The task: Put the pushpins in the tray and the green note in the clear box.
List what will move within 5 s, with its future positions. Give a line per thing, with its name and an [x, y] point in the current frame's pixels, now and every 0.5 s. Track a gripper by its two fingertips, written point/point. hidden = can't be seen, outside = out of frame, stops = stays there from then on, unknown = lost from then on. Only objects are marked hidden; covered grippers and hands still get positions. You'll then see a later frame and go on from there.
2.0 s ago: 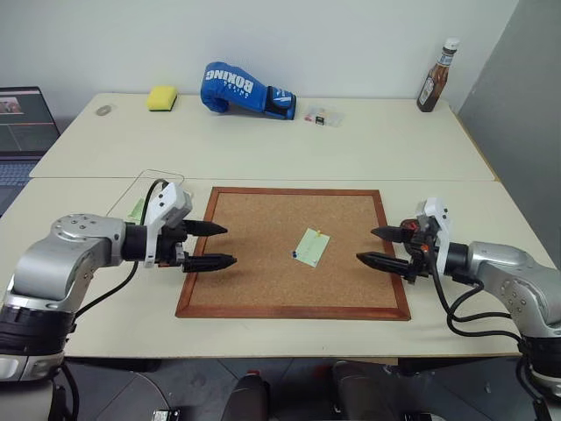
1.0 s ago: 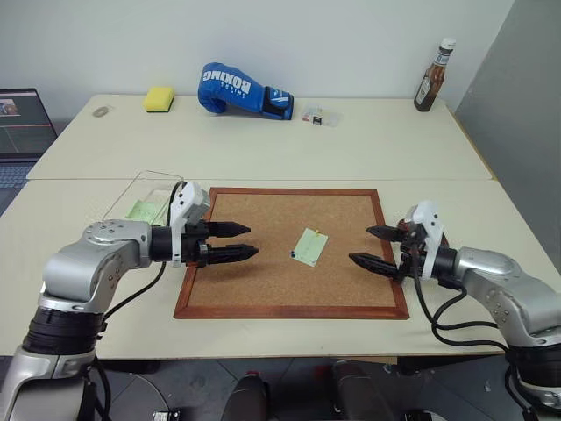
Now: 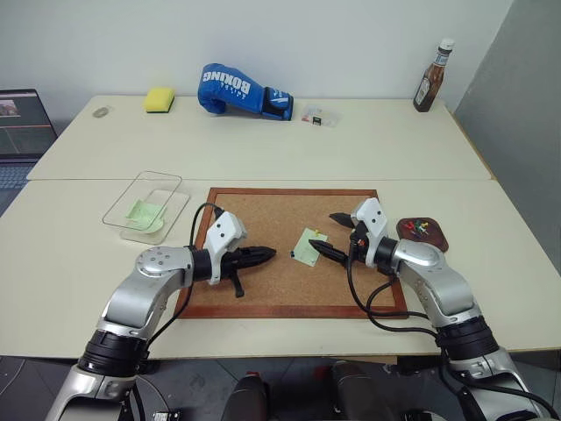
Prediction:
right gripper: [329, 216]/[308, 241] [321, 216]/[301, 240] [318, 219]/[305, 233] [312, 224]/[308, 229] [312, 219]/[311, 222] [316, 210]/[314, 212] [419, 196]/[416, 198] [446, 211]/[444, 214] [447, 215]/[444, 218] [438, 211]/[436, 214] [417, 219]/[415, 222]

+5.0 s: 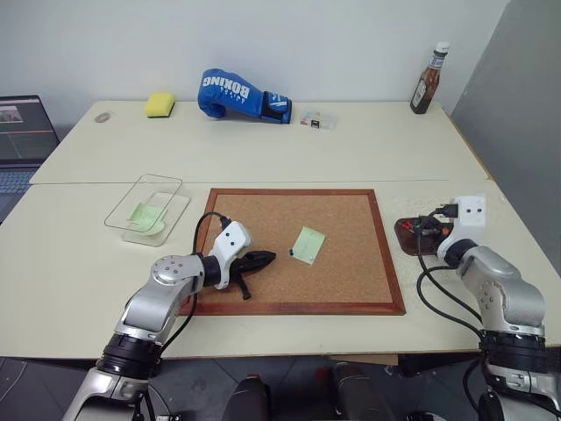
right gripper: [417, 219]/[415, 222] [415, 219]/[408, 230] [408, 212]/[405, 219] [374, 225]/[366, 243] [340, 238]/[326, 268] [335, 244]/[323, 275] [335, 247]/[324, 278] [314, 239]/[305, 270] [307, 245]/[300, 268] [305, 250]/[301, 264] [302, 256]/[302, 260]

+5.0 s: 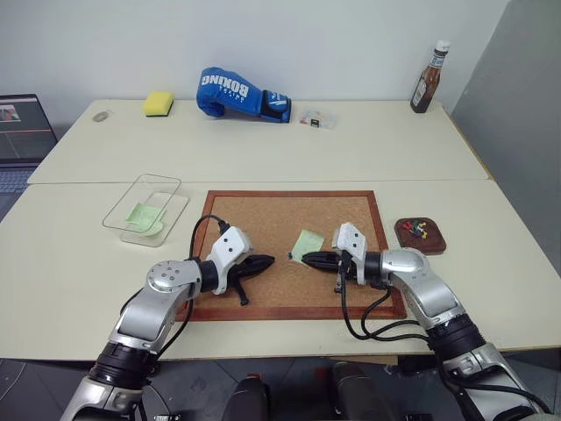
right gripper: [302, 256]/[302, 260] [308, 236]/[307, 239] [379, 210]/[377, 213] [432, 212]/[430, 215] [440, 218]/[436, 222] [445, 225]/[440, 230] [455, 219]/[425, 237] [427, 215]/[395, 239] [366, 216]/[343, 243] [320, 232]/[305, 256] [289, 246]/[284, 259]

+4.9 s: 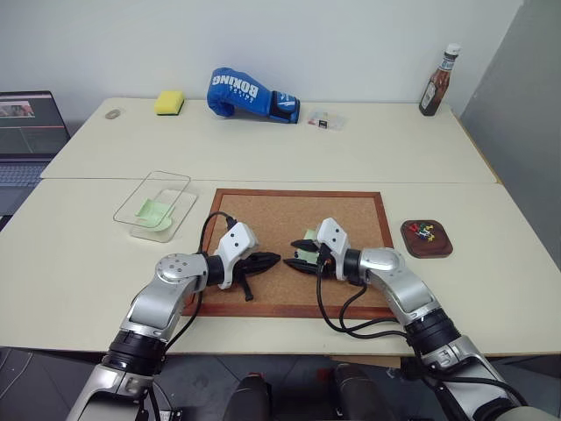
green paper note: [312, 247] [312, 247] [315, 242] [325, 226] [327, 226] [328, 223] [322, 228] [294, 239] [298, 219] [300, 202] [295, 200]
left gripper: [280, 255]/[280, 258] [281, 255]/[281, 258] [281, 255]/[281, 258] [279, 255]/[280, 259] [277, 248]/[284, 260] [268, 228]/[285, 241] [270, 210]/[283, 213] [280, 203]/[289, 206] [283, 203]/[299, 214] [287, 203]/[308, 219] [293, 192]/[316, 205]
right gripper: [290, 244]/[283, 261] [288, 250]/[287, 253] [290, 243]/[290, 247] [296, 220]/[295, 224] [298, 223]/[297, 227] [299, 223]/[298, 227] [299, 227]/[299, 232] [295, 223]/[296, 227] [299, 198]/[298, 202] [300, 176]/[298, 181] [293, 174]/[292, 179]

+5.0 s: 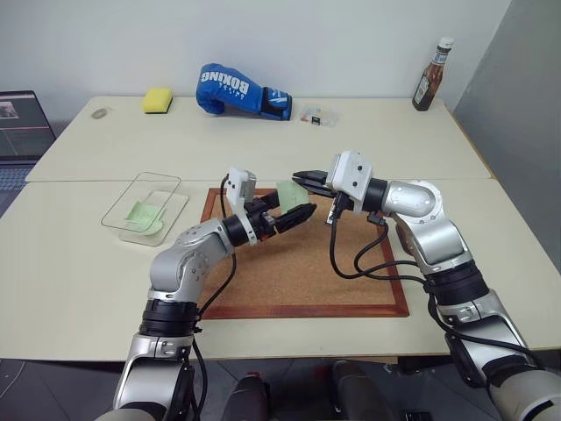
green paper note: [295, 200] [292, 201] [290, 201] [283, 197] [290, 197] [322, 218] [329, 227] [286, 208] [215, 176] [153, 163] [152, 189]
left gripper: [293, 192]/[316, 205] [293, 194]/[309, 199] [299, 195]/[305, 198] [294, 195]/[297, 197] [301, 198]/[305, 199] [336, 218]/[337, 220] [343, 227]/[344, 229] [298, 208]/[300, 209] [225, 174]/[227, 175] [164, 159]/[171, 160] [187, 175]/[210, 180]
right gripper: [293, 174]/[292, 179] [289, 173]/[288, 178] [286, 176]/[285, 180] [286, 177]/[285, 181] [343, 180]/[341, 184] [424, 202]/[422, 205] [442, 216]/[435, 225] [415, 208]/[401, 227] [365, 194]/[346, 220] [337, 188]/[316, 216] [362, 191]/[333, 213]

